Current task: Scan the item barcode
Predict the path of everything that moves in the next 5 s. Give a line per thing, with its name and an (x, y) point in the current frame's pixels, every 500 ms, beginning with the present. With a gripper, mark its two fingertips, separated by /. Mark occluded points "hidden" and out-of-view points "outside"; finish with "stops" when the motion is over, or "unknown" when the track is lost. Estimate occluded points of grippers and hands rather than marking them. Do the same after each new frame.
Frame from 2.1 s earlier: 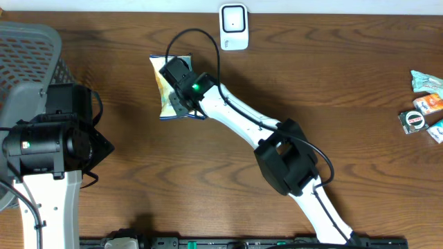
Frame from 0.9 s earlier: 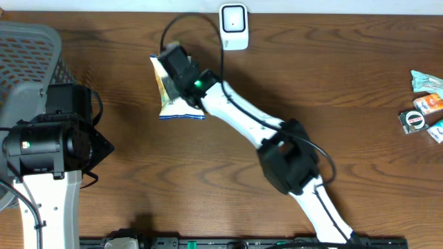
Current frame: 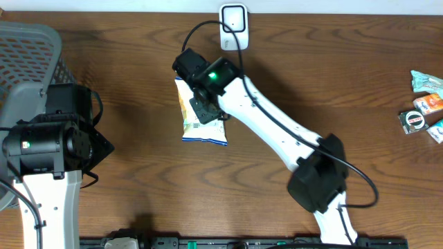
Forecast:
white and yellow snack bag: (201, 111) (201, 111) (204, 111) (201, 115) (199, 119) (198, 122) (199, 124) (200, 125) stops
robot's right gripper: (213, 111)/(213, 111) (196, 133)/(196, 133) (201, 139)/(201, 139) (195, 98)/(195, 98) (205, 141)/(205, 141) (187, 90)/(188, 90) (186, 109)/(187, 109) (188, 115)/(200, 109) (204, 138)/(216, 132) (194, 124)/(219, 110) (203, 95)/(227, 85)

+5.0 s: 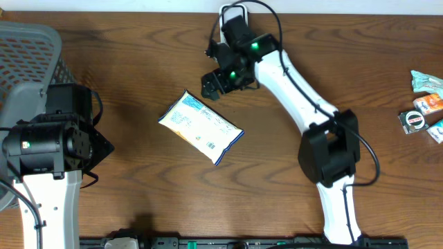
white and yellow snack bag: (201, 127) (201, 127) (186, 138) (209, 119) (217, 113) (216, 113) (212, 111) (221, 90) (232, 51) (255, 30) (253, 35)
robot's right gripper: (203, 95)/(227, 85) (201, 119)/(216, 115) (198, 133)/(198, 133) (219, 116)/(219, 116) (223, 112)/(238, 107) (216, 114)/(239, 109) (215, 118)/(215, 118) (227, 87)/(227, 87) (238, 51)/(238, 51) (261, 38)/(261, 38) (256, 40)/(256, 40)

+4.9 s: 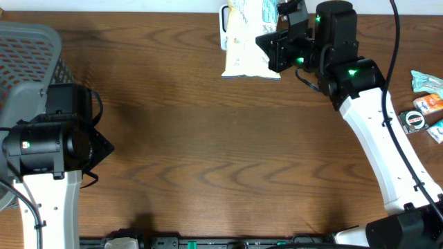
white and yellow snack bag: (252, 33) (257, 44) (256, 51) (253, 49) (252, 48) (250, 51) (248, 53) (248, 53) (250, 54) (271, 64) (282, 87)
robot's right gripper: (257, 39)/(257, 39) (261, 50)/(261, 50) (261, 59)/(261, 59) (259, 56)/(259, 56) (258, 56)/(258, 56) (256, 60)/(256, 60) (255, 61)/(255, 61) (254, 61)/(254, 61) (255, 61)/(255, 61) (271, 68)/(271, 68) (290, 98)/(290, 98)

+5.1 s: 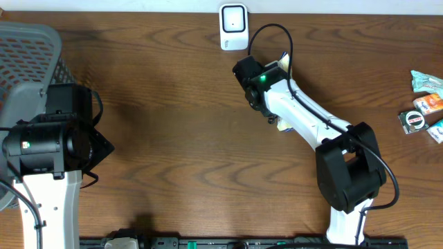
white and yellow snack bag: (284, 92) (280, 107) (282, 109) (282, 109) (280, 105) (279, 94) (260, 102) (249, 111) (249, 120) (248, 124) (249, 120)
robot's right gripper: (289, 99)/(289, 99) (249, 115)/(266, 105) (259, 93)/(292, 86) (286, 103)/(309, 108) (278, 112)/(278, 112) (288, 92)/(288, 92) (276, 108)/(276, 108) (236, 135)/(252, 123) (242, 107)/(270, 94) (243, 125)/(262, 118) (251, 122)/(251, 122)

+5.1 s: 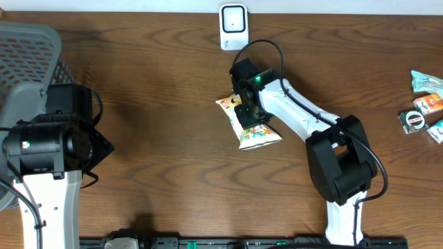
white and yellow snack bag: (249, 119) (232, 79) (228, 26) (229, 4) (250, 8) (305, 12) (385, 75) (392, 73) stops
robot's right gripper: (251, 122)/(251, 122) (234, 79)/(234, 79) (231, 23)/(231, 23) outside (237, 4)/(237, 4) (331, 8)/(331, 8) (400, 55)/(409, 66) (347, 46)/(367, 69) (290, 70)/(321, 83) (274, 108)/(315, 103) (281, 158)/(320, 150)

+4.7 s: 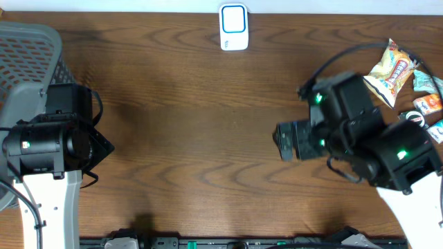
robot's right gripper: (276, 140)/(316, 132) (281, 160)/(321, 153) (283, 160)/(322, 152) (299, 134)/(338, 128) (318, 135)/(357, 130) (316, 138)/(354, 133) (318, 143)/(357, 139) (326, 141)/(365, 141) (320, 142)/(358, 140) stops

